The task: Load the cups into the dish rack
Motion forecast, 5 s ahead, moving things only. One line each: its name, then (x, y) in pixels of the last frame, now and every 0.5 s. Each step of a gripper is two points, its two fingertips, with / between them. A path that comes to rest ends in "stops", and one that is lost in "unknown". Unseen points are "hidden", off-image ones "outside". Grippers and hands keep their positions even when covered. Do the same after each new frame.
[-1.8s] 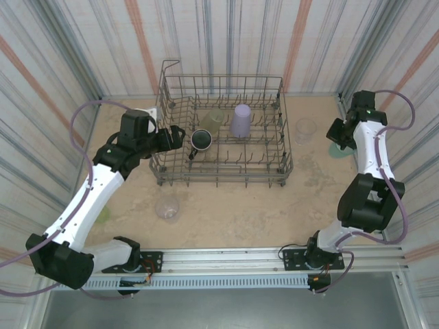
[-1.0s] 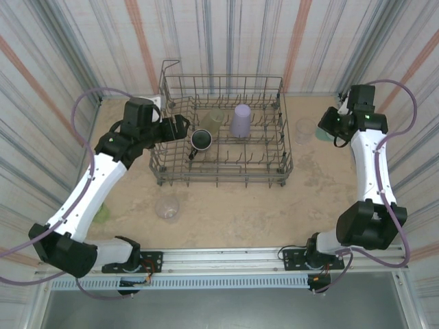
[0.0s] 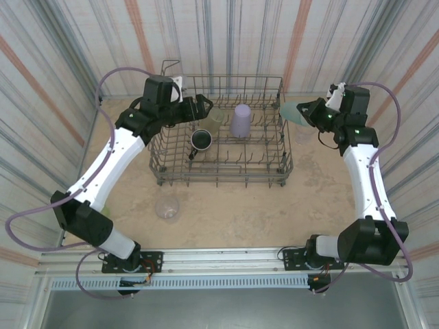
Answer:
teal translucent cup: (295, 113) (279, 106) (263, 99) (248, 93) (242, 93) (239, 94) (238, 96) (240, 98) (252, 96) (262, 96) (267, 100)
robot's left gripper: (189, 110)/(211, 105) (198, 101)/(218, 95) (206, 98)/(224, 87) (213, 97)/(228, 82) (220, 99)/(232, 81) (224, 100)/(233, 81) (226, 94)/(231, 81) (229, 97)/(235, 85) (236, 82)/(245, 71) (250, 85)/(262, 78) (254, 88)/(268, 84)
robot's right gripper: (298, 106)/(298, 107) (280, 96)/(281, 96) (260, 91)/(260, 91) (255, 91)/(255, 91) (251, 91)/(251, 91) (244, 93)/(244, 93) (243, 93)/(243, 93) (242, 95)/(244, 97) (255, 101)/(262, 102) (283, 123)/(299, 126) (299, 137)/(319, 145)

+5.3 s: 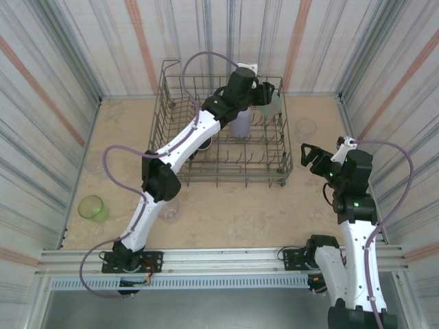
teal translucent cup: (269, 103) (270, 112) (267, 114) (265, 116) (263, 119) (261, 123) stops
robot's left gripper: (257, 89)/(272, 88) (261, 98)/(276, 101) (261, 97)/(276, 102) (256, 102)/(271, 106) (256, 105)/(270, 109) (256, 111)/(269, 115) (258, 111)/(279, 120) (258, 104)/(281, 113) (255, 97)/(279, 109) (236, 97)/(262, 108) (199, 117)/(228, 123)
robot's right gripper: (303, 145)/(324, 154) (305, 151)/(326, 160) (305, 153)/(326, 162) (306, 153)/(327, 162) (306, 153)/(327, 162) (305, 154)/(326, 162) (304, 154)/(324, 163) (300, 155)/(319, 165) (298, 156)/(317, 168) (297, 160)/(316, 172) (295, 165)/(313, 176)

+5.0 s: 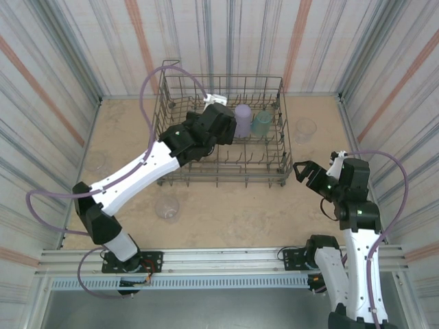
green translucent cup: (93, 209) (93, 209) (93, 209) (93, 209) (93, 209) (93, 209) (93, 209) (99, 209) (104, 200) (108, 190) (108, 182)
robot's left gripper: (198, 117)/(227, 123) (158, 148)/(186, 142) (125, 167)/(152, 152) (102, 184)/(124, 164) (105, 189)/(125, 171) (96, 199)/(115, 180) (97, 204)/(112, 187) (106, 199)/(108, 198) (111, 195)/(112, 194) (115, 184)/(116, 183) (115, 174)/(116, 173)
robot's right gripper: (295, 165)/(313, 177) (293, 171)/(311, 180) (290, 165)/(308, 174) (287, 164)/(305, 175) (281, 164)/(300, 174) (282, 160)/(301, 171) (284, 162)/(303, 172) (284, 163)/(304, 173) (285, 163)/(304, 173) (284, 164)/(303, 175) (279, 158)/(298, 169)

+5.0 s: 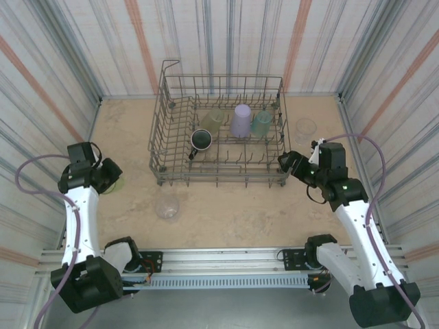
green translucent cup: (108, 182) (111, 163) (110, 146) (133, 125) (157, 107) (183, 100) (193, 105) (197, 109) (203, 108) (210, 111) (212, 112)
robot's left gripper: (115, 174)/(116, 173) (116, 155)/(117, 155) (112, 138)/(113, 137) (119, 117)/(119, 116) (154, 101)/(155, 100) (182, 96)/(183, 95) (191, 98)/(191, 98) (192, 102)/(192, 102) (198, 101)/(198, 101) (206, 105)/(206, 104) (210, 105)/(210, 104)
robot's right gripper: (279, 159)/(298, 169) (273, 149)/(292, 160) (267, 141)/(285, 152) (255, 134)/(272, 145) (249, 126)/(264, 137) (242, 119)/(254, 131) (233, 111)/(243, 122) (224, 107)/(231, 119) (217, 106)/(224, 120) (216, 99)/(222, 115) (217, 98)/(221, 113)

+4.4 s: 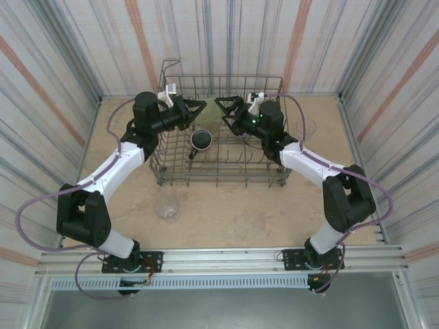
green translucent cup: (210, 111) (212, 112) (213, 113) (214, 114) (217, 116) (230, 123) (233, 128) (237, 133) (236, 134) (233, 135) (232, 137)
robot's left gripper: (205, 104)/(205, 104) (209, 104)/(209, 104) (211, 104)/(211, 104) (208, 117)/(213, 109) (193, 121)/(203, 109) (165, 126)/(179, 114) (151, 137)/(166, 126) (147, 143)/(163, 132) (142, 145)/(160, 135) (142, 148)/(159, 138) (141, 150)/(159, 140)
robot's right gripper: (216, 100)/(222, 116) (218, 97)/(222, 113) (219, 98)/(221, 112) (218, 102)/(221, 115) (223, 102)/(228, 113) (231, 109)/(243, 117) (234, 117)/(251, 121) (231, 121)/(249, 124) (230, 121)/(247, 123) (228, 124)/(245, 125) (226, 126)/(242, 127)

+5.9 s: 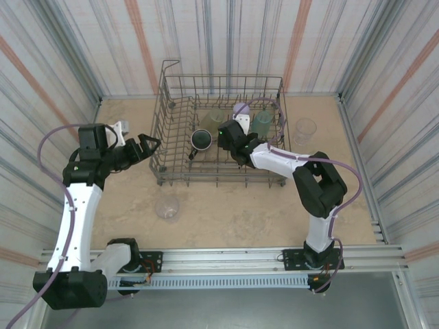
clear plastic cup: (167, 208) (167, 208) (167, 208) (167, 208) (167, 208) (167, 208) (167, 208) (168, 208) (167, 207) (164, 203) (160, 200)
robot's left gripper: (142, 153)/(159, 143) (140, 153)/(157, 143) (139, 161)/(156, 149) (141, 177)/(161, 166) (146, 196)/(168, 186) (160, 201)/(182, 195) (167, 200)/(184, 196) (170, 203)/(184, 200) (178, 200)/(179, 200) (177, 201)/(178, 201) (165, 197)/(167, 197)
robot's right gripper: (225, 134)/(249, 136) (226, 130)/(250, 134) (233, 132)/(257, 137) (246, 142)/(270, 148) (251, 148)/(275, 155) (255, 156)/(279, 162) (258, 157)/(281, 163) stops

